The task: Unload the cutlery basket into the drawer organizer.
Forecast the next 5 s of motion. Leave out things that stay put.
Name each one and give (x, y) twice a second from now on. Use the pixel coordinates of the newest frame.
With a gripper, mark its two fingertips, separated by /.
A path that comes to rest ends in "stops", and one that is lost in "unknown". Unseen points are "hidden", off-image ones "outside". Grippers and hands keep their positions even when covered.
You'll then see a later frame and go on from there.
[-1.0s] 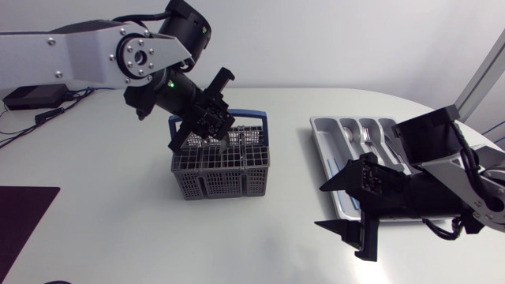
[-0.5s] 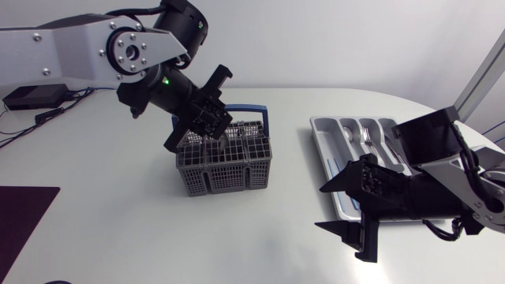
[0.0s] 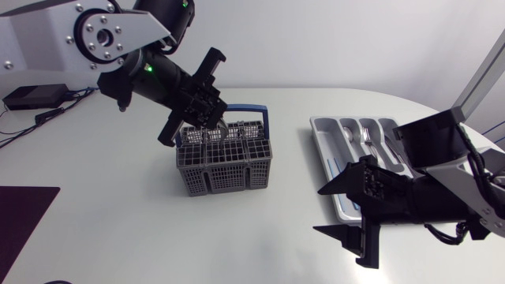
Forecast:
metal fork: (222, 144) (220, 138) (219, 137) (219, 138) (219, 138) (219, 136) (218, 134) (217, 131) (216, 124) (214, 109) (285, 149)
robot's left gripper: (221, 118)/(211, 133) (217, 112)/(208, 129) (215, 111)/(205, 128) (217, 116)/(207, 132) (220, 118)/(208, 134) (219, 114)/(207, 131) (216, 112)/(205, 129) (216, 108)/(204, 126) (210, 98)/(198, 117) (193, 77)/(192, 104) (249, 130)/(249, 130)
robot's right gripper: (309, 230)/(314, 193) (281, 217)/(290, 183) (243, 190)/(258, 164) (225, 189)/(243, 165) (223, 169)/(237, 152) (224, 156)/(227, 152) (223, 160)/(225, 158) (221, 162)/(222, 161) (221, 161)/(222, 160) (255, 152)/(263, 141) (297, 163)/(310, 144)

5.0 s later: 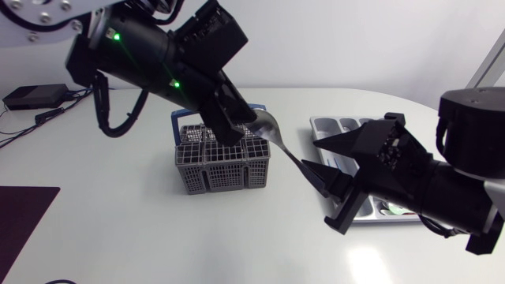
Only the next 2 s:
metal fork: (285, 149) (293, 158) (297, 155) (297, 154) (297, 151)
robot's left gripper: (249, 130)/(249, 130) (254, 144)/(254, 144) (258, 144)/(258, 144) (256, 142)/(256, 142) (255, 141)/(255, 141)
robot's right gripper: (297, 163)/(310, 144) (304, 172)/(316, 152) (291, 166)/(301, 149) (290, 161)/(295, 153) (293, 153)/(295, 151)

